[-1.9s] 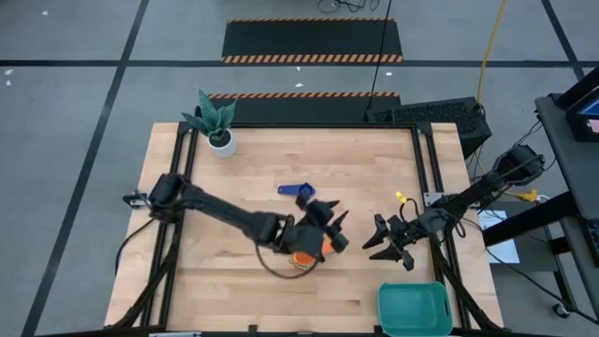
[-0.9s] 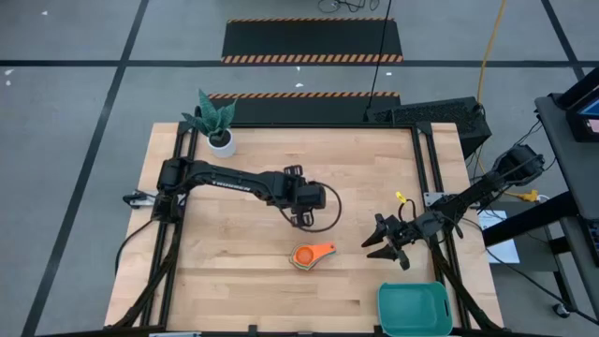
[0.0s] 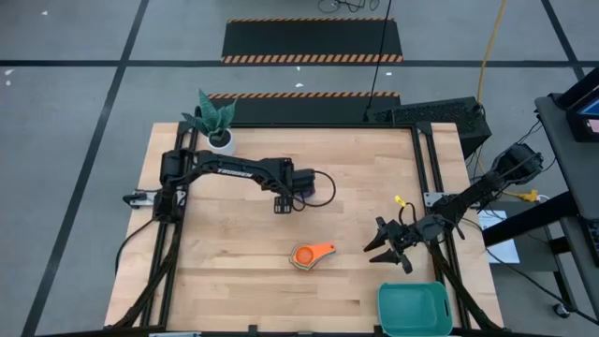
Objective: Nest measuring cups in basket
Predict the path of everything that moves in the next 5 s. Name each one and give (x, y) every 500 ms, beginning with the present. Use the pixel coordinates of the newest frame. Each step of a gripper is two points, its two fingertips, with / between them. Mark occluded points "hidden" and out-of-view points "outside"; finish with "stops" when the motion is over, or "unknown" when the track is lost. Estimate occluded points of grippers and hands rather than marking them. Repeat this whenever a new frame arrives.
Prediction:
blue measuring cup: (297, 190) (297, 190) hidden hidden (323, 202) (342, 230) (342, 254) (338, 269) (338, 279) (344, 282) (358, 277)
robot's left gripper: (286, 178)/(285, 195) (288, 183)/(288, 199) (291, 188)/(293, 196) (294, 204)/(295, 205) (320, 199)/(320, 199) (358, 230)/(358, 231) (356, 247)/(356, 247) (352, 264)/(352, 264) (349, 272)/(349, 273) (349, 270)/(350, 275) (315, 243)/(326, 259)
robot's right gripper: (370, 260)/(366, 250) (370, 260)/(366, 250) (370, 260)/(366, 250) (367, 258)/(363, 248) (367, 258)/(362, 248) (371, 263)/(365, 251) (365, 264)/(360, 250) (351, 273)/(347, 257) (342, 270)/(340, 262) (345, 268)/(345, 268) (365, 263)/(365, 263)

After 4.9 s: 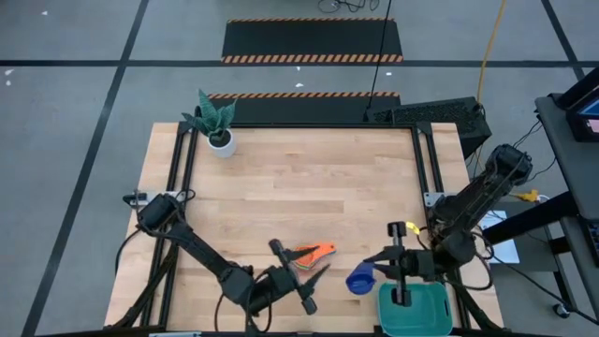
blue measuring cup: (361, 278) (346, 274) (329, 271) (315, 263) (313, 251) stops
robot's left gripper: (322, 247)/(332, 264) (306, 249)/(317, 265) (299, 255)/(311, 269) (300, 254)/(312, 269) (300, 254)/(312, 269) (302, 251)/(314, 265) (307, 251)/(319, 265) stops
robot's right gripper: (365, 265)/(365, 265) (360, 259)/(360, 259) (346, 257)/(346, 257) (329, 250)/(329, 250) (328, 240)/(328, 240) (328, 237)/(328, 236) (328, 240)/(329, 236) (331, 240)/(332, 237) (332, 242)/(332, 238) (341, 244)/(340, 238) (343, 252)/(342, 246)

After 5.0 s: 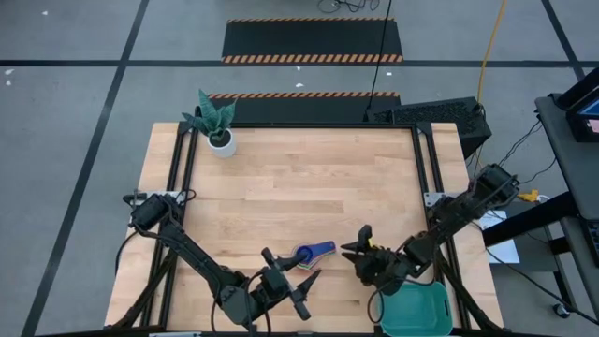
teal plastic basket: (415, 310) (415, 310) (416, 310) (416, 310) (416, 310) (416, 310) (405, 302) (398, 300) (393, 299) stops
robot's left gripper: (310, 253)/(321, 268) (315, 258)/(325, 275) (320, 250)/(330, 267) (339, 245)/(347, 259) (342, 242)/(350, 257) (343, 244)/(350, 259) (343, 244)/(351, 259) (344, 246)/(351, 261) (344, 249)/(351, 265) (347, 232)/(355, 249) (341, 227)/(350, 251)
robot's right gripper: (343, 252)/(342, 246) (348, 261)/(347, 257) (358, 260)/(358, 255) (369, 258)/(368, 253) (390, 285)/(388, 280) (393, 303)/(393, 302) (372, 288)/(372, 288) (359, 288)/(359, 288) (377, 283)/(377, 283) (398, 269)/(398, 269) (400, 269)/(400, 269)

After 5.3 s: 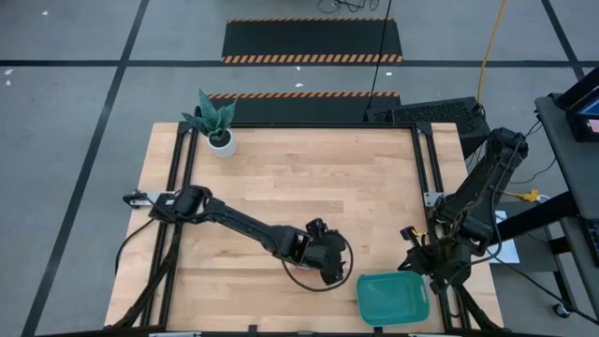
robot's left gripper: (337, 234)/(346, 259) (325, 239)/(335, 263) (324, 246)/(333, 270) (326, 260)/(330, 288) (329, 258)/(328, 285) (327, 255)/(326, 279) (329, 258)/(329, 273) (329, 260)/(329, 272) (329, 256)/(329, 274) (327, 262)/(328, 275) (327, 263)/(327, 273)

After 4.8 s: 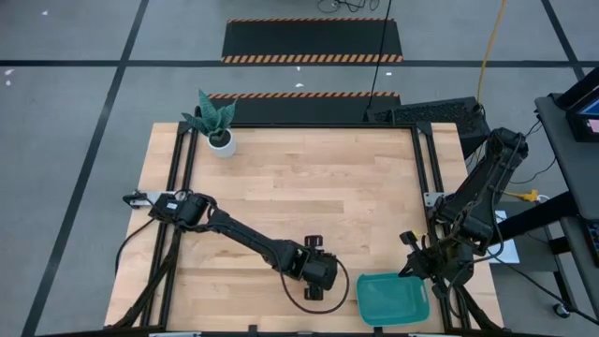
blue measuring cup: hidden hidden hidden hidden (326, 282) (326, 285) (328, 288) (336, 289) (358, 287) (373, 286) (378, 286)
orange-topped stack of measuring cups: hidden (317, 271) (320, 276) (322, 281) (324, 284) (325, 287) (327, 291) (335, 294) (356, 296) (371, 297) (377, 295)
robot's left gripper: (325, 262)/(326, 272) (333, 265)/(334, 275) (339, 270)/(340, 281) (340, 277)/(341, 289) (340, 278)/(341, 290) (344, 281)/(344, 293) (345, 281)/(345, 293) (352, 272)/(354, 300) (352, 257)/(357, 284) (351, 252)/(358, 278) (345, 254)/(354, 279)
robot's right gripper: (401, 276)/(401, 276) (388, 275)/(388, 275) (359, 281)/(359, 279) (352, 289)/(349, 280) (340, 285)/(338, 282) (336, 285)/(336, 284) (337, 287)/(337, 286) (345, 288)/(346, 288) (373, 298)/(374, 296) (397, 280)/(398, 276) (402, 291)/(401, 288)

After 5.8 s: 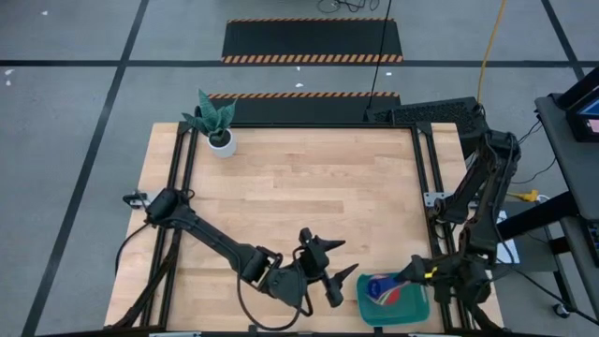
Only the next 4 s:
blue measuring cup: (386, 286) (375, 280) (364, 274) (358, 270) (360, 268) (365, 260) (371, 250) stops
orange-topped stack of measuring cups: (386, 292) (375, 286) (365, 280) (359, 275) (361, 273) (366, 267) (373, 257) stops
teal plastic basket: (393, 299) (384, 289) (376, 278) (372, 273) (375, 273) stops
robot's left gripper: (346, 242)/(359, 264) (349, 227)/(362, 248) (349, 229)/(361, 251) (346, 240)/(358, 263) (346, 240)/(358, 263) (346, 239)/(358, 262) (345, 239)/(357, 261) (347, 220)/(361, 239) (355, 195)/(367, 212)
robot's right gripper: (400, 282)/(398, 281) (384, 275)/(383, 273) (370, 269)/(369, 268) (370, 268)/(368, 267) (372, 269)/(369, 267) (378, 274)/(373, 270) (380, 278)/(375, 272) (379, 252)/(375, 241) (389, 257)/(384, 246)

